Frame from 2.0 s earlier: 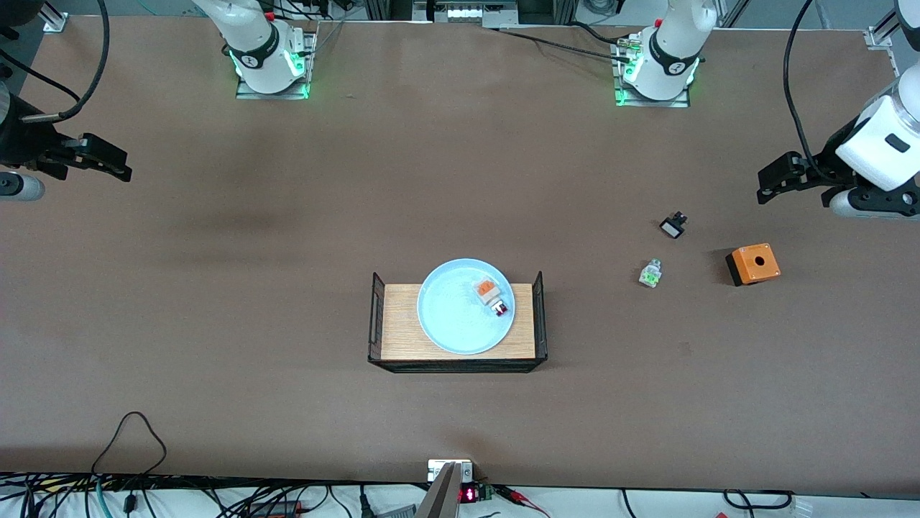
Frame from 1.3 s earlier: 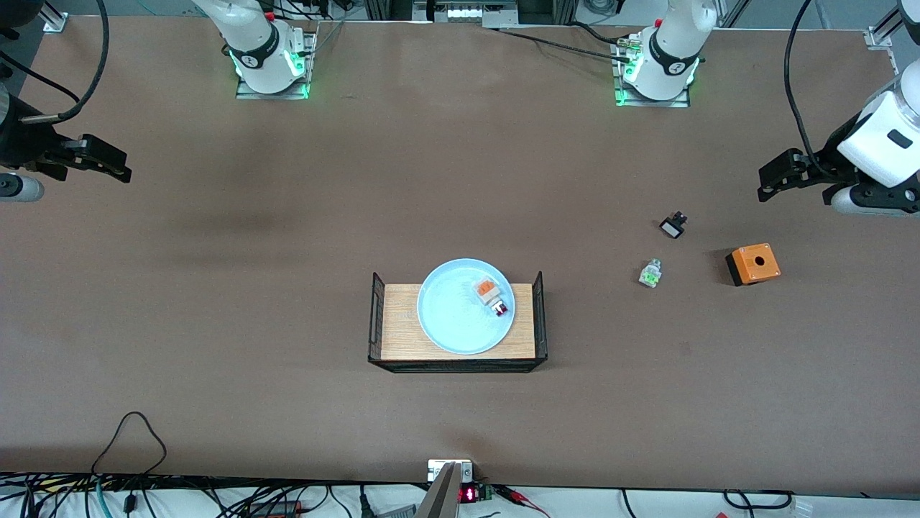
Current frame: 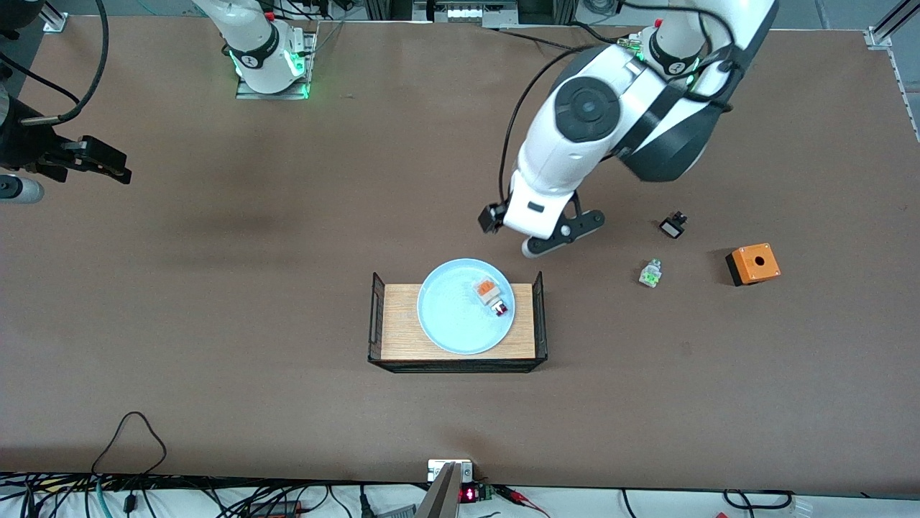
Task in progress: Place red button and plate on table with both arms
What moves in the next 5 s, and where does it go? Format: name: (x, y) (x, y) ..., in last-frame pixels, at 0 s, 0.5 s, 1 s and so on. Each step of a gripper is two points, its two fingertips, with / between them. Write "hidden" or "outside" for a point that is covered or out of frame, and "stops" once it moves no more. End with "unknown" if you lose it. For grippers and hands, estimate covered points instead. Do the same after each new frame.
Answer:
robot's left gripper: (495, 223)/(539, 206) (519, 291)/(556, 263) (536, 299)/(571, 267) (509, 282)/(542, 249) (494, 288)/(526, 255) (475, 286)/(506, 255) (470, 294)/(502, 266) (466, 297)/(498, 270) (463, 305)/(497, 277) stops

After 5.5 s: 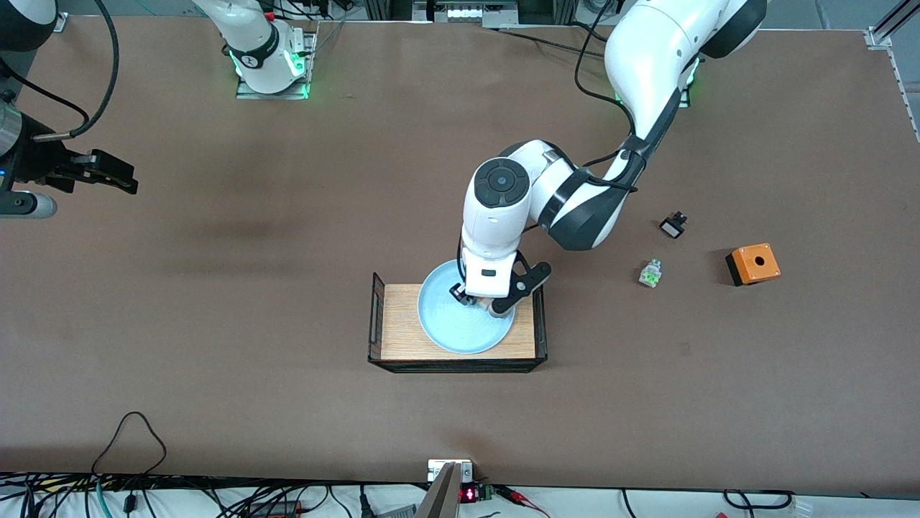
red push button with white and orange body: (492, 298) (501, 284) (510, 269) (553, 242) hidden hidden (727, 317) (739, 291) (727, 281) (721, 279) (709, 279)
robot's left gripper: (471, 299)/(485, 288) (473, 297)/(487, 285) (486, 270)/(502, 257) (523, 236)/(541, 222) (638, 273)/(659, 260) (709, 289)/(732, 279) (704, 301)/(726, 293) (727, 275)/(749, 272) (712, 266)/(731, 266) (710, 265)/(728, 266) (696, 268)/(712, 269)

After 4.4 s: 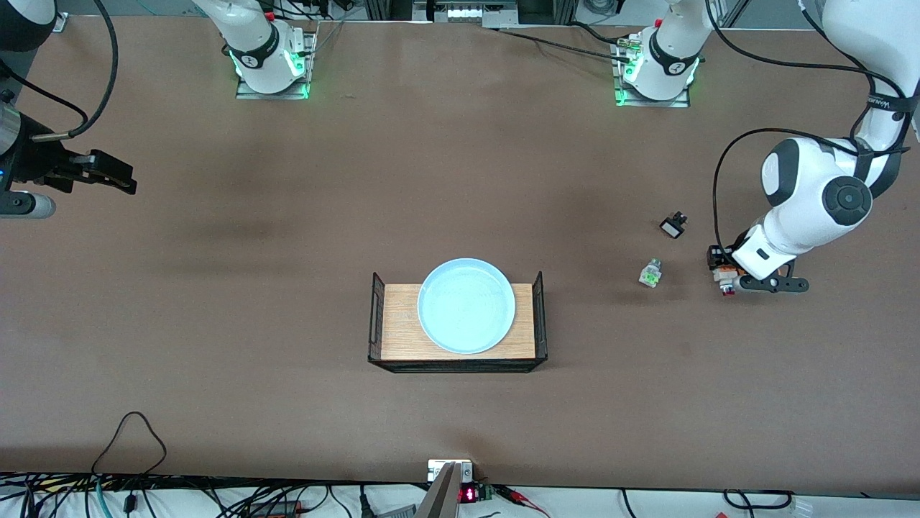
red push button with white and orange body: (724, 279) (711, 279) stops
robot's left gripper: (712, 267)/(730, 267) (699, 267)/(716, 268) (695, 270)/(719, 273) (734, 261)/(779, 267) (763, 246)/(816, 254) (722, 232)/(779, 241) (742, 226)/(801, 231) (733, 213)/(790, 219) (738, 208)/(795, 213) (746, 210)/(804, 215) (746, 210)/(805, 215)
robot's right gripper: (73, 187)/(131, 189) (72, 187)/(130, 189) (130, 187)/(177, 192) (240, 197)/(282, 220) (302, 202)/(341, 227) (342, 196)/(377, 226) (381, 209)/(414, 238) (403, 228)/(437, 255) (403, 255)/(435, 281) (398, 262)/(430, 287) (399, 268)/(430, 292)

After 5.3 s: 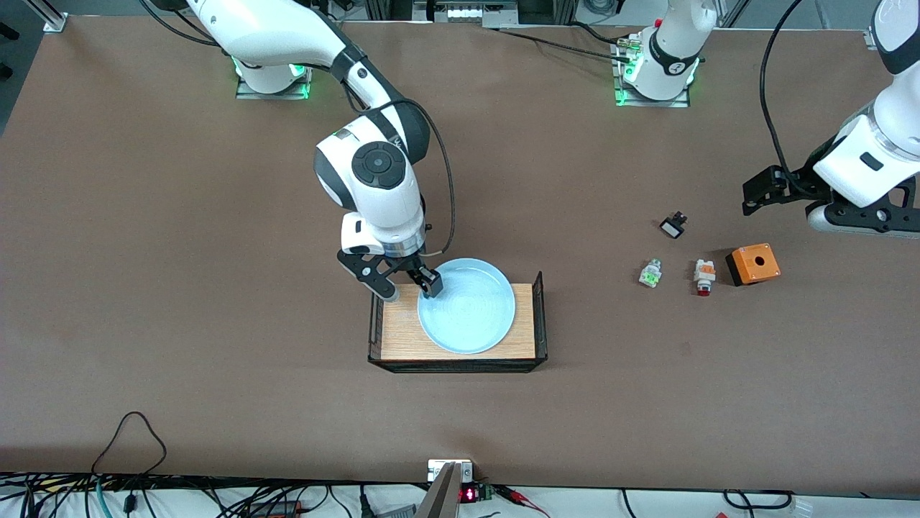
light blue plate: (466, 307) (460, 304) (454, 308) (450, 300) (445, 290) (432, 271) (418, 253) (367, 238) (283, 235) (269, 257) (268, 294)
robot's right gripper: (397, 271)/(426, 294) (403, 278)/(420, 292) (420, 281)/(421, 282) (424, 276)/(425, 277) (416, 256)/(416, 257) (416, 233)/(417, 234) (403, 212)/(404, 213) (315, 201)/(316, 202) (223, 215)/(224, 216) (224, 247)/(226, 248) (219, 282)/(220, 282)

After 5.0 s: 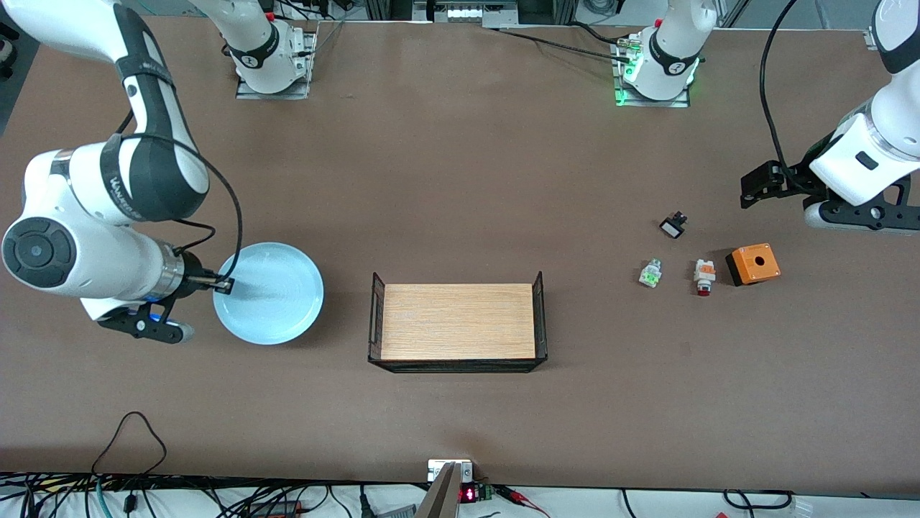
light blue plate: (269, 294) (259, 310) (239, 312) (247, 311) (250, 317) (252, 323) stops
robot's left gripper: (744, 203)/(802, 208) (744, 202)/(801, 207) (742, 200)/(799, 205) (741, 200)/(799, 204) (740, 199)/(798, 204) (743, 200)/(799, 204) (742, 199)/(797, 204) (741, 199)/(797, 204) (741, 199)/(796, 204) (751, 188)/(809, 193) (757, 187)/(816, 192)
robot's right gripper: (220, 280)/(221, 281) (213, 299)/(214, 300) (196, 300)/(197, 301) (207, 299)/(208, 299) (213, 309)/(214, 309) (219, 313)/(220, 313) (217, 311)/(227, 316) (205, 307)/(237, 319) (159, 291)/(206, 296) (114, 266)/(170, 269) (82, 211)/(146, 215)

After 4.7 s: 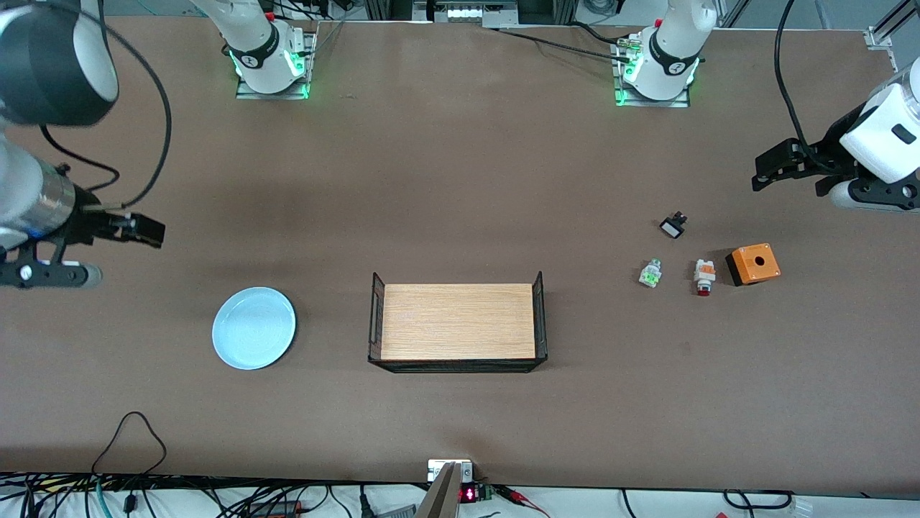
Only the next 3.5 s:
robot's right gripper: (94, 239)/(156, 242) (86, 199)/(147, 203) (60, 171)/(116, 178) (59, 166)/(116, 173) (48, 168)/(104, 178) (72, 147)/(128, 154) (71, 143)/(126, 151) (66, 159)/(122, 168)

